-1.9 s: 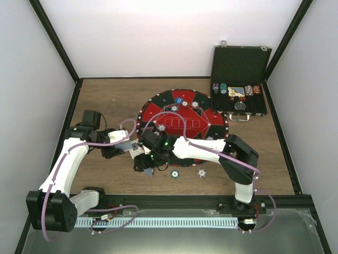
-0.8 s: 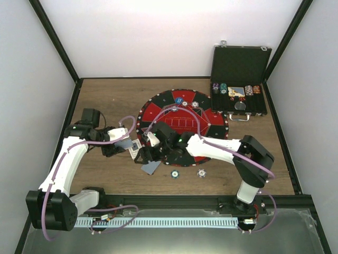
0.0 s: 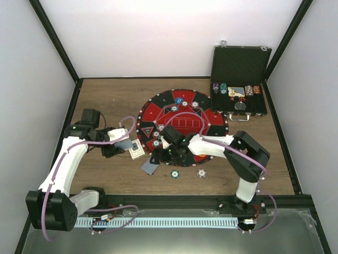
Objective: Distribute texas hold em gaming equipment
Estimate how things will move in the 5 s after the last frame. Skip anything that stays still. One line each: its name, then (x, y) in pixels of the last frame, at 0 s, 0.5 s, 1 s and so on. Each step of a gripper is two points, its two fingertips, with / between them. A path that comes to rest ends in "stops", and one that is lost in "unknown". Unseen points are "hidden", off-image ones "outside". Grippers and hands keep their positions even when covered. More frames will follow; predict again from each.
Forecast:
blue-backed playing card: (151, 166) (141, 168) (133, 170) stops
blue-backed playing card: hidden hidden hidden hidden (128, 147) (130, 148) (132, 147) (132, 146) (134, 143) (139, 132) (148, 115)
robot's right gripper: (151, 162)/(163, 161) (137, 168)/(149, 166) (142, 165)/(155, 163) (138, 149)/(148, 151) (126, 147)/(134, 150) (125, 147)/(132, 150) (131, 144)/(137, 147) (135, 140)/(138, 141) (136, 142)/(136, 142) (157, 122)/(157, 122) (153, 116)/(153, 116)

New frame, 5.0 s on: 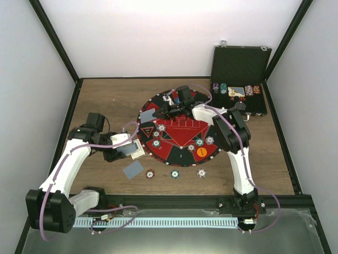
blue-backed playing card: (128, 148) (128, 148) (129, 148) (129, 148) (129, 148) (129, 148) (134, 146) (139, 144) (151, 129) (170, 104) (176, 98)
robot's right gripper: (153, 116)/(153, 116) (148, 117)/(149, 118) (149, 108)/(158, 112) (140, 143)/(149, 146) (126, 149)/(134, 152) (124, 149)/(130, 152) (131, 145)/(135, 147) (136, 141)/(137, 142) (144, 138)/(144, 138) (173, 103)/(173, 103) (176, 97)/(176, 97)

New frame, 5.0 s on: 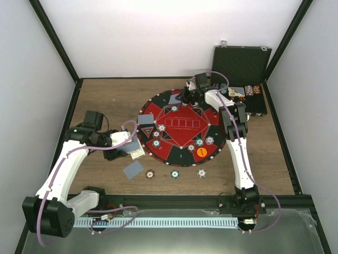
blue-backed playing card: (130, 145) (130, 145) (130, 145) (130, 146) (130, 147) (130, 148) (135, 147) (137, 147) (162, 150) (189, 154) (196, 156)
robot's right gripper: (177, 98)/(177, 98) (176, 92)/(181, 95) (180, 93)/(189, 98) (149, 141)/(158, 145) (130, 147)/(138, 151) (126, 149)/(133, 153) (136, 146)/(140, 149) (142, 145)/(142, 146) (170, 142)/(170, 142) (194, 153)/(194, 153) (202, 155)/(205, 157)

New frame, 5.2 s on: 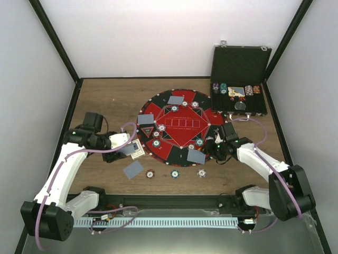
blue-backed playing card: (126, 149) (127, 148) (127, 148) (129, 147) (134, 145) (139, 142) (142, 133) (144, 121) stops
robot's right gripper: (201, 150)/(209, 154) (175, 140)/(187, 146) (137, 147)/(147, 152) (123, 149)/(132, 154) (128, 148)/(134, 152) (136, 143)/(137, 144) (149, 133)/(149, 133) (142, 116)/(142, 116) (144, 117)/(149, 119) (147, 111)/(156, 115) (137, 142)/(146, 145)

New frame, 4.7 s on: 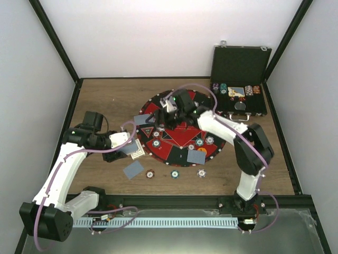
blue-backed playing card: (129, 147) (129, 146) (129, 146) (131, 145) (132, 144) (132, 144) (134, 143) (142, 137) (160, 116) (172, 99) (175, 100)
robot's right gripper: (146, 122)/(156, 126) (131, 145)/(140, 147) (123, 150)/(131, 153) (127, 144)/(134, 147) (136, 141)/(140, 143) (129, 143)/(135, 146) (133, 143)/(138, 145) (139, 139)/(139, 139) (163, 114)/(163, 114) (175, 95)/(175, 95) (178, 92)/(184, 96)

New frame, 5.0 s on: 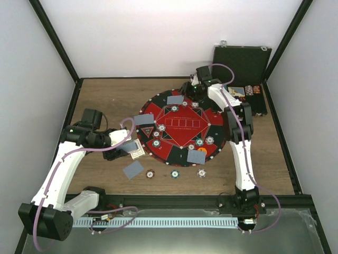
blue-backed playing card: (128, 146) (128, 145) (128, 145) (129, 144) (130, 144) (139, 139) (150, 136) (187, 147) (196, 158) stops
robot's right gripper: (178, 93)/(185, 97) (164, 107)/(175, 113) (137, 140)/(146, 144) (125, 145)/(133, 149) (127, 144)/(132, 148) (135, 140)/(137, 141) (145, 136)/(145, 136) (186, 146)/(186, 146) (199, 154)/(202, 157) (195, 138)/(205, 144) (141, 144)/(149, 149)

